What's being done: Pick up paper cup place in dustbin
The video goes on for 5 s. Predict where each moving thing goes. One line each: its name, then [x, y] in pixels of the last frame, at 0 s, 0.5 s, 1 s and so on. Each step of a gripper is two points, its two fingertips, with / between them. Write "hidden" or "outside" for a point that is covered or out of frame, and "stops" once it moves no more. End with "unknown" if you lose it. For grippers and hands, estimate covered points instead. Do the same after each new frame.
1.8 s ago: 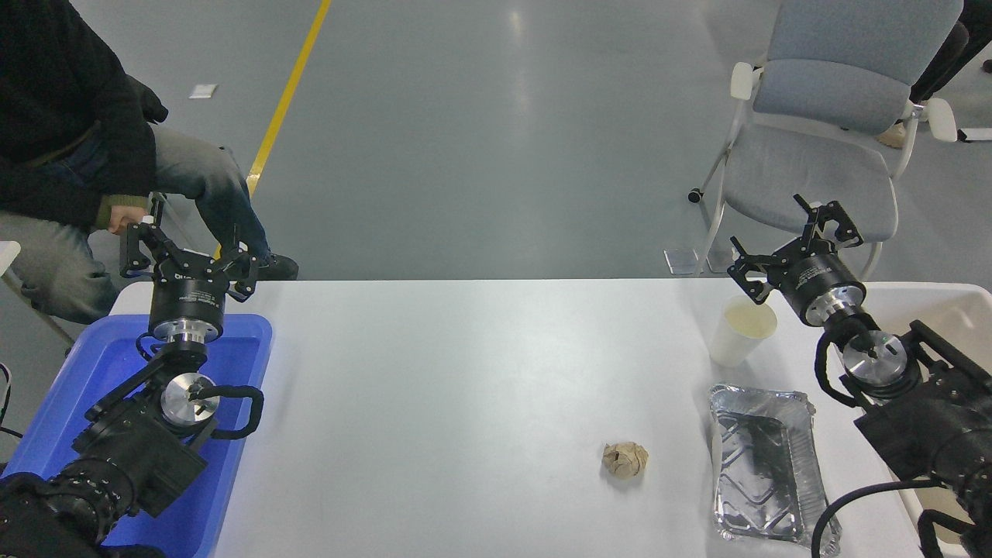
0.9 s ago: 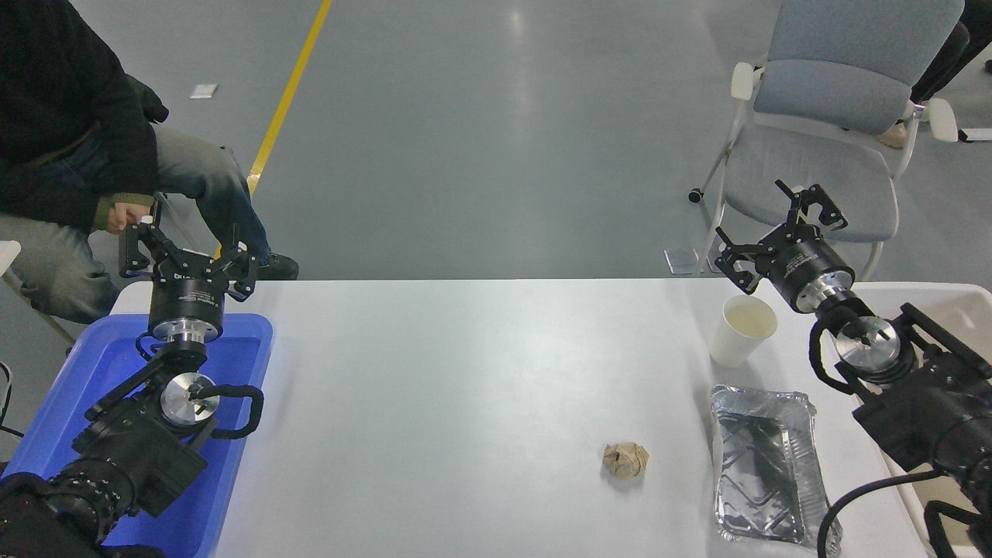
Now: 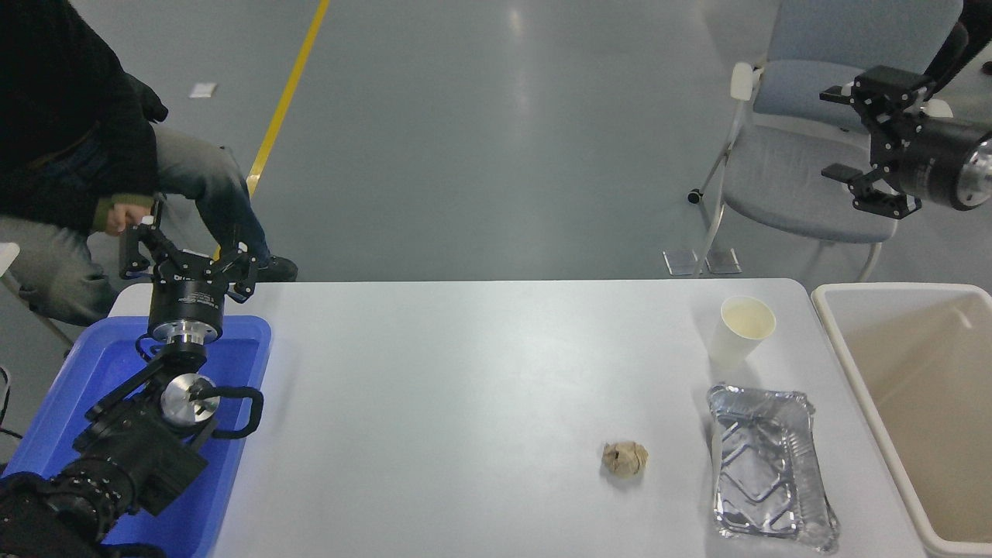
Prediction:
robot's right gripper: [825, 101]/[833, 171] [781, 173]/[845, 207] [751, 280]/[833, 291] [765, 363]/[853, 373] [787, 364]/[876, 362] [752, 299]/[824, 292] [748, 280]/[814, 281] [744, 299]/[804, 305] [749, 309]/[809, 314] [746, 313]/[805, 315] [753, 323]/[793, 324]

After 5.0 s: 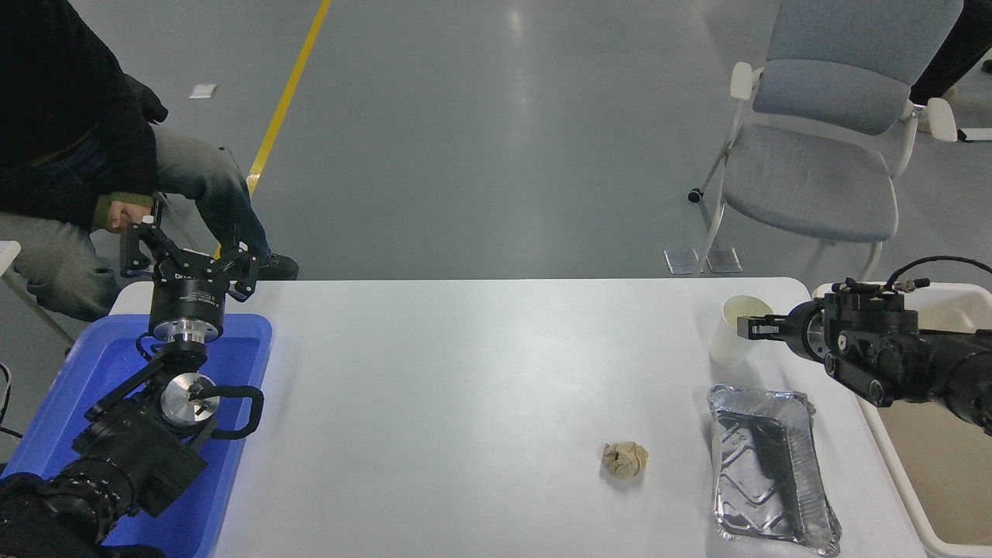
white paper cup: [741, 330] [755, 331] [754, 315] [749, 259] [761, 205] [846, 150] hidden hidden [981, 344] [974, 391] hidden
robot's right gripper: [754, 323]/[793, 324] [781, 329]/[781, 329] [768, 323]/[768, 323] [772, 265]/[772, 265] [782, 210]/[782, 210] [881, 132]/[881, 132] outside outside outside [974, 422]/[974, 422] [987, 392]/[974, 452]

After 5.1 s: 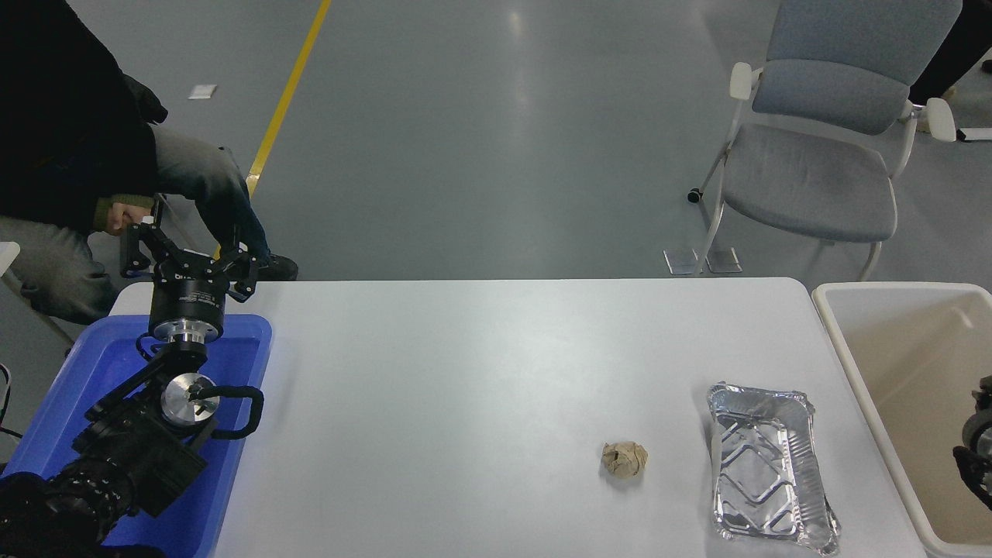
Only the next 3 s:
robot's right gripper: [986, 386]/[972, 446] [941, 283]/[941, 343] [858, 179]/[891, 230] [756, 162]/[816, 185] [702, 235]/[774, 230] [670, 299]/[753, 291] [689, 337]/[783, 332]

